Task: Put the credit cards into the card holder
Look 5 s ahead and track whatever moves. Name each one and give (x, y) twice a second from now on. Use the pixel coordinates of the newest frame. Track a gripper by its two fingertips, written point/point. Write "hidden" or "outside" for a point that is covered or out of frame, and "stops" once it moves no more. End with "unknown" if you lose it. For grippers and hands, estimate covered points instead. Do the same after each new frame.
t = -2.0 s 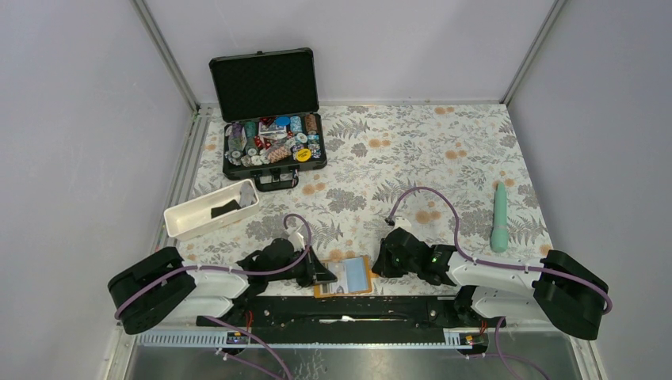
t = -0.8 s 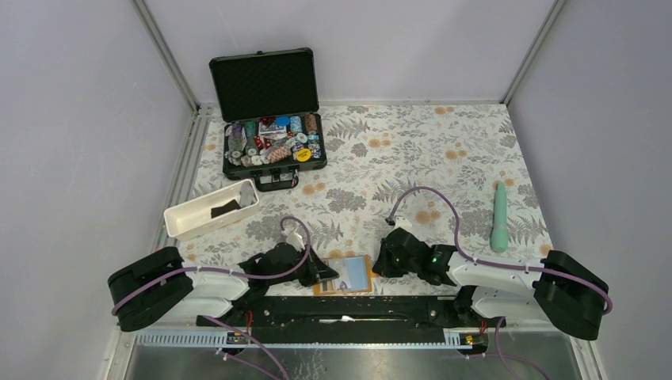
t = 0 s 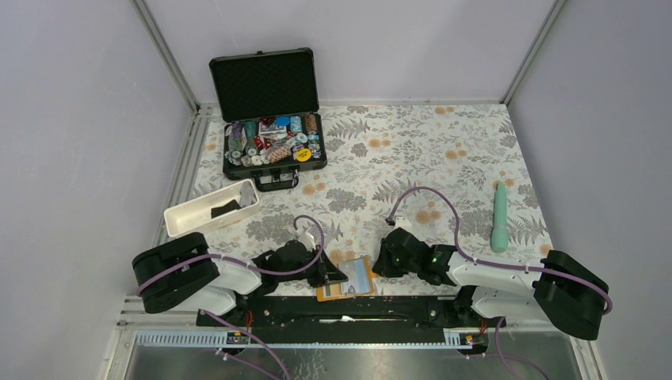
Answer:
orange card holder: (344, 278) (344, 278) (344, 278) (344, 278) (344, 278) (345, 278) (346, 278) (352, 276) (355, 275) stops
silver credit card: (349, 277) (351, 277) (352, 277) (353, 277) (356, 276) (357, 276) (359, 276) (365, 274) (368, 273) stops
robot's left gripper: (347, 278)/(347, 278) (344, 278)/(351, 275) (339, 278)/(350, 275) (341, 281)/(350, 279) (346, 278)/(355, 278) (343, 278)/(354, 278) (352, 275)/(361, 275) (349, 265)/(366, 266) (323, 269)/(344, 266) (329, 270)/(343, 268) (331, 270)/(343, 267)
robot's right gripper: (374, 269)/(375, 269) (375, 270)/(376, 270) (376, 271)/(377, 271) (376, 271)/(377, 271) (376, 271)/(377, 271) (376, 271)/(377, 271) (377, 270)/(378, 270) (386, 266)/(387, 266) (381, 257)/(392, 256) (376, 268)/(381, 267) (377, 272)/(380, 271)

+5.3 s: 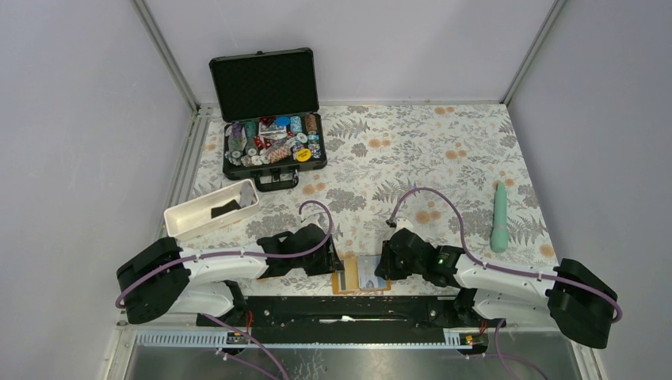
orange card holder: (361, 274) (362, 273) (364, 272) (364, 272) (365, 271) (366, 270) (368, 268) (370, 267) (371, 265) stops
silver credit card: (373, 272) (368, 273) (360, 272) (359, 272) (358, 272) (358, 271) (359, 270) (359, 270) stops
robot's left gripper: (332, 270)/(343, 268) (333, 270)/(342, 269) (335, 271)/(343, 269) (335, 271)/(343, 269) (335, 270)/(343, 269) (337, 271)/(345, 269) (338, 271)/(345, 270) (339, 271)/(347, 270) (342, 269)/(350, 268) (347, 267)/(354, 266) (341, 264)/(349, 263)
robot's right gripper: (376, 272)/(378, 272) (370, 273)/(373, 273) (364, 274)/(368, 274) (362, 271)/(366, 271) (360, 269)/(364, 269) (360, 267)/(364, 266) (363, 268)/(364, 268) (367, 262)/(369, 262) (369, 259)/(371, 258) (363, 260)/(367, 258) (352, 264)/(364, 259)

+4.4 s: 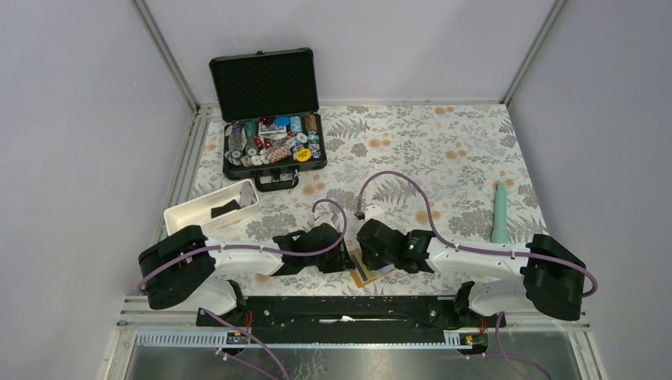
robot's left gripper: (347, 267)/(354, 266) (343, 265)/(351, 264) (298, 240)/(323, 232) (239, 191)/(262, 179) (242, 197)/(258, 191) (245, 193)/(253, 190) (242, 189)/(251, 186) (243, 192)/(251, 189) (245, 194)/(249, 193) (244, 193)/(245, 193) (234, 194)/(235, 193)
robot's right gripper: (364, 260)/(367, 258) (353, 264)/(364, 259) (355, 253)/(371, 247) (362, 244)/(380, 238) (361, 248)/(377, 243) (359, 249)/(374, 243) (357, 250)/(372, 244) stops

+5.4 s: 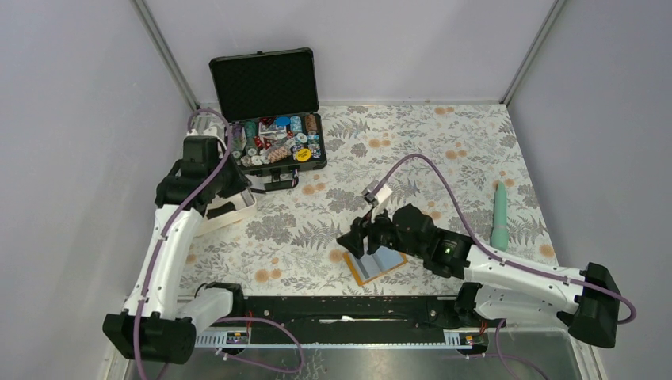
silver credit card: (254, 185) (272, 197) (290, 209) (309, 221) (361, 244) (378, 250) (378, 251) (375, 253) stops
robot's left gripper: (249, 183)/(250, 183) (307, 210)/(308, 210) (317, 216)/(318, 216) (313, 220)/(323, 211) (291, 236)/(314, 223) (321, 260)/(342, 252) (335, 258)/(352, 251) (336, 262)/(351, 256) (339, 261)/(353, 256) (340, 259)/(352, 254) (344, 256)/(354, 253)
robot's right gripper: (337, 239)/(350, 226) (313, 237)/(327, 221) (320, 233)/(330, 221) (331, 224)/(331, 224) (369, 239)/(369, 239) (379, 258)/(379, 258) (381, 258)/(381, 258) (376, 255)/(376, 255) (379, 246)/(379, 246) (376, 248)/(376, 248) (374, 253)/(374, 253)

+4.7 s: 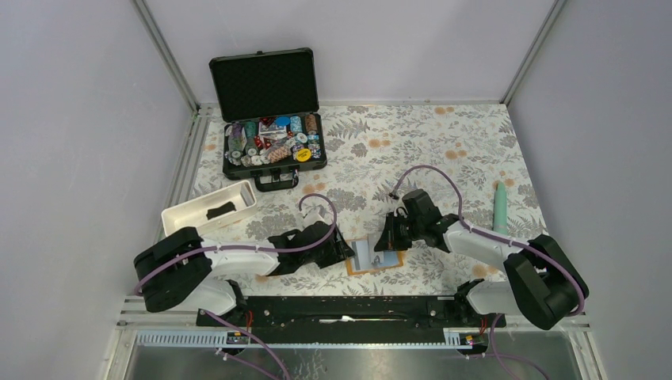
silver credit card: (374, 250) (374, 260) (374, 261) stops
robot's right gripper: (375, 249)/(375, 249) (373, 256)/(373, 256) (374, 257)/(374, 257) (377, 259)/(377, 259) (376, 261)/(376, 261) (375, 261)/(375, 261) (376, 263)/(376, 263) (377, 261)/(377, 261) (378, 265)/(378, 265) stops

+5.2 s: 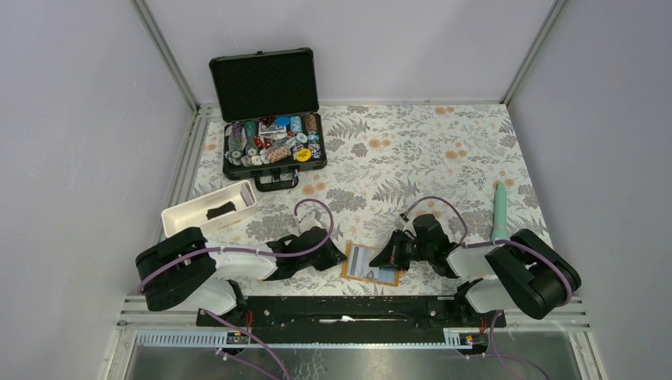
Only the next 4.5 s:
silver credit card: (369, 263) (367, 263) (364, 263) (357, 263) (355, 263) stops
robot's left gripper: (345, 258)/(346, 258) (343, 258)/(343, 258) (343, 259)/(343, 258) (341, 258)/(342, 258) (340, 258)/(341, 258) (339, 259)/(340, 259) (339, 259)/(340, 259) (338, 258)/(338, 258) (304, 249)/(328, 241) (235, 192)/(260, 175)
robot's right gripper: (370, 264)/(370, 264) (370, 260)/(374, 262) (374, 259)/(376, 260) (364, 261)/(365, 261) (363, 256)/(369, 258) (365, 261)/(369, 263) (363, 265)/(365, 266) (358, 265)/(360, 266) (356, 250)/(372, 251) (365, 241)/(386, 242)

